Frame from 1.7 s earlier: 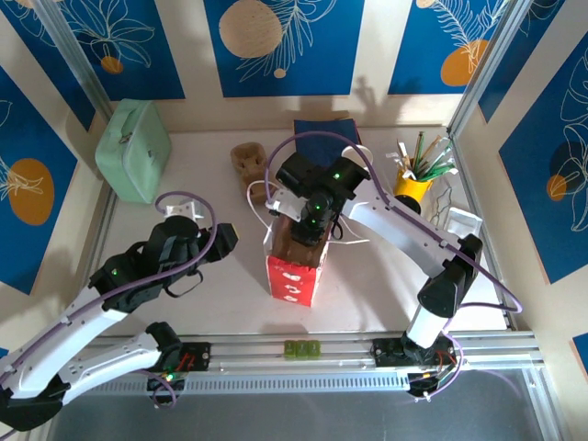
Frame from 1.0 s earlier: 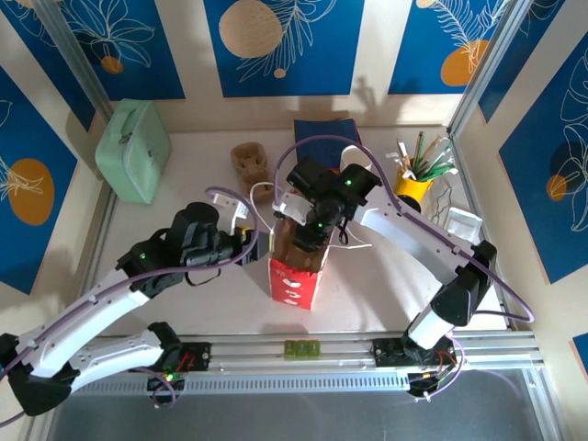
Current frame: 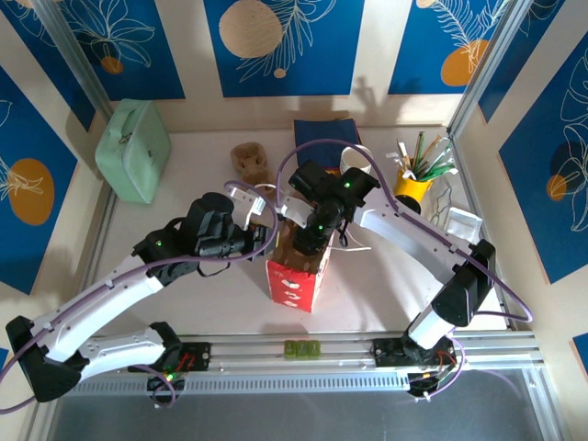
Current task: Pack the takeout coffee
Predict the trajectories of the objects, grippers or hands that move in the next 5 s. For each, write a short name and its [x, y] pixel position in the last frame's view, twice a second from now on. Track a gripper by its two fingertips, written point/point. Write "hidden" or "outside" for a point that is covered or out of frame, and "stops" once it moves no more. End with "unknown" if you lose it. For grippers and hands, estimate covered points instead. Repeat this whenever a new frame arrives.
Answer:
cardboard cup carrier: [305, 236] [306, 240] [307, 244] [307, 246] [307, 247] [307, 252] [306, 253] [305, 255] [302, 258] [301, 259] [300, 263]
robot's left gripper: [270, 230]/[278, 234] [270, 229]/[272, 229] [267, 227]/[268, 227] [267, 226]/[268, 226] [267, 226]/[268, 226] [268, 224]/[268, 224] [267, 224]/[269, 224] [266, 220]/[271, 221] [265, 220]/[271, 222] stops
robot's right gripper: [303, 247]/[308, 238] [305, 250]/[309, 241] [306, 255]/[311, 246] [304, 258]/[309, 250] [306, 262]/[311, 254] [304, 264]/[309, 257] [304, 264]/[310, 256] [303, 267]/[313, 252] [301, 260]/[313, 244] [299, 248]/[312, 231] [304, 221]/[327, 204]

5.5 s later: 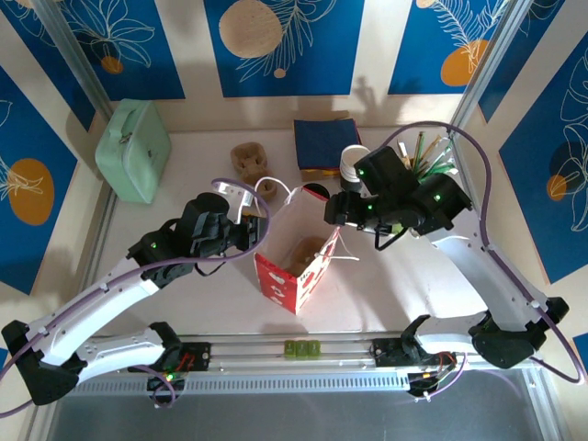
red paper bag: [297, 251] [296, 251] [293, 250] [289, 252] [288, 266] [286, 269] [279, 251] [277, 246] stops
cardboard cup carrier: [300, 263] [300, 263] [298, 260] [292, 256] [286, 259] [284, 259] [283, 255] stops
robot's left gripper: [256, 217]/[266, 221] [253, 216]/[264, 219] [239, 212]/[252, 216] [198, 211]/[213, 212] [182, 214]/[197, 214] [188, 214]/[203, 214] [207, 193]/[226, 195] [240, 186]/[255, 189] [279, 230]/[290, 234] [278, 252]/[286, 255] [283, 256]/[289, 258]
robot's right gripper: [332, 216]/[359, 221] [322, 233]/[341, 240] [326, 234]/[328, 235] [317, 228]/[317, 228] [310, 240]/[310, 240] [310, 242]/[310, 242] [307, 229]/[308, 229] stops

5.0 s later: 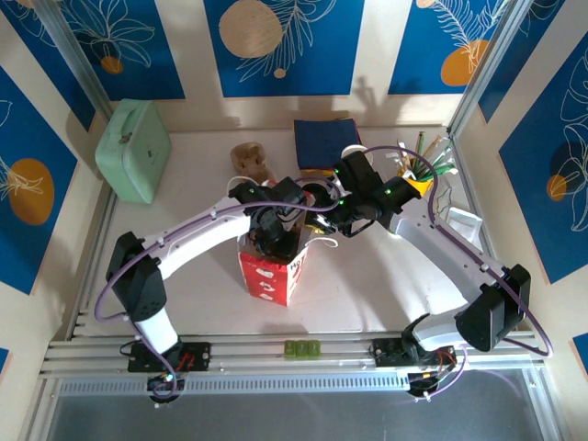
robot's left gripper: [283, 256]/[289, 258] [284, 262]/[288, 263] [285, 268]/[289, 269] [285, 269]/[290, 270] [285, 271]/[289, 272] [285, 274]/[289, 275] [287, 274]/[290, 275] [287, 273]/[290, 274] [282, 265]/[285, 266] [280, 241]/[283, 242] [233, 202]/[245, 201]

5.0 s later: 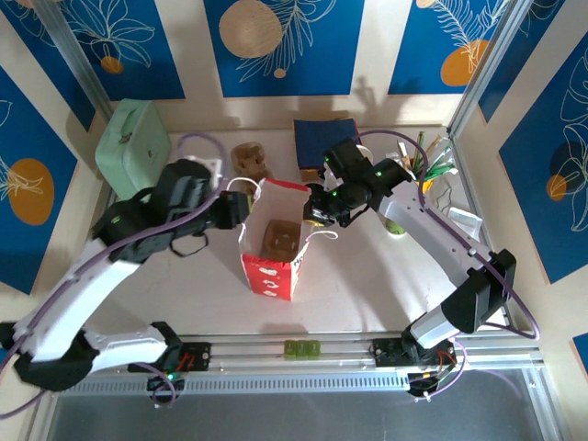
red paper bag: [277, 239] [280, 248] [283, 258] [280, 257] [282, 246] [284, 234] [286, 230] stops
robot's left gripper: [235, 202]/[246, 202] [171, 224]/[197, 219] [167, 225]/[194, 219] [170, 225]/[197, 219] [170, 226]/[197, 220] [169, 226]/[197, 221] [169, 227]/[198, 221] [213, 244]/[236, 246] [231, 255]/[249, 258] [241, 256]/[257, 260] [249, 259]/[264, 262]
robot's right gripper: [307, 219]/[308, 220] [315, 212]/[315, 212] [310, 232]/[311, 232] [304, 231]/[304, 231] [309, 216]/[310, 216] [310, 209]/[312, 210] [312, 190]/[325, 193] [335, 183]/[368, 184] [390, 187]/[421, 201] [400, 199]/[433, 215] [398, 210]/[432, 223]

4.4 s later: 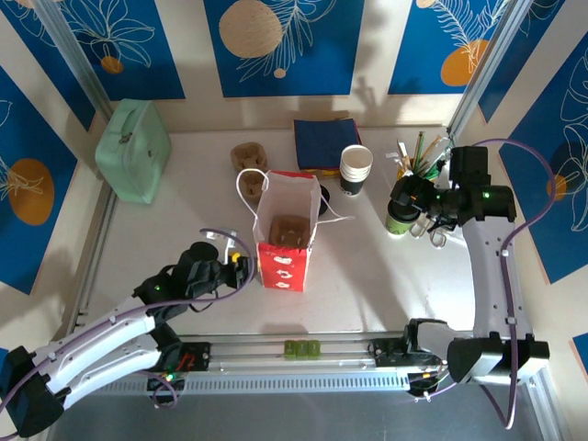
robot's right gripper: [399, 196]/[431, 213] [400, 208]/[434, 221] [396, 211]/[429, 222] [394, 208]/[424, 217] [394, 206]/[422, 214] [396, 208]/[422, 215] [395, 205]/[421, 212] [394, 205]/[420, 212] [394, 206]/[420, 213] stops

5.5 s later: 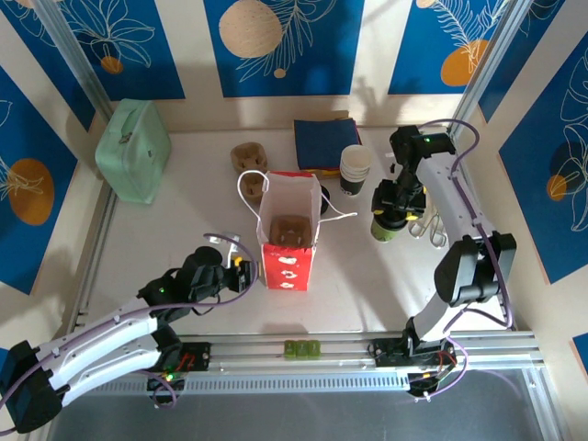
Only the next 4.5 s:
red paper bag: [289, 231] [291, 231] [297, 231] [297, 231] [297, 231] [298, 230] [302, 230] stops
green coffee cup with black lid: [389, 222] [376, 225] [379, 193] [349, 194] [320, 194] [301, 205] [300, 221] [302, 229] [303, 232] [304, 234]
robot's left gripper: [241, 259]/[258, 264] [247, 261]/[263, 266] [259, 266]/[274, 273] [259, 267]/[273, 274] [261, 268]/[276, 274] [263, 268]/[277, 275] [271, 267]/[285, 275] [274, 266]/[288, 276] [272, 262]/[286, 272] [267, 261]/[282, 271]
robot's right gripper: [382, 214]/[406, 217] [370, 217]/[394, 217] [375, 188]/[400, 189] [355, 166]/[380, 167] [319, 178]/[344, 176] [301, 200]/[326, 195] [291, 221]/[315, 215] [295, 225]/[318, 219] stops

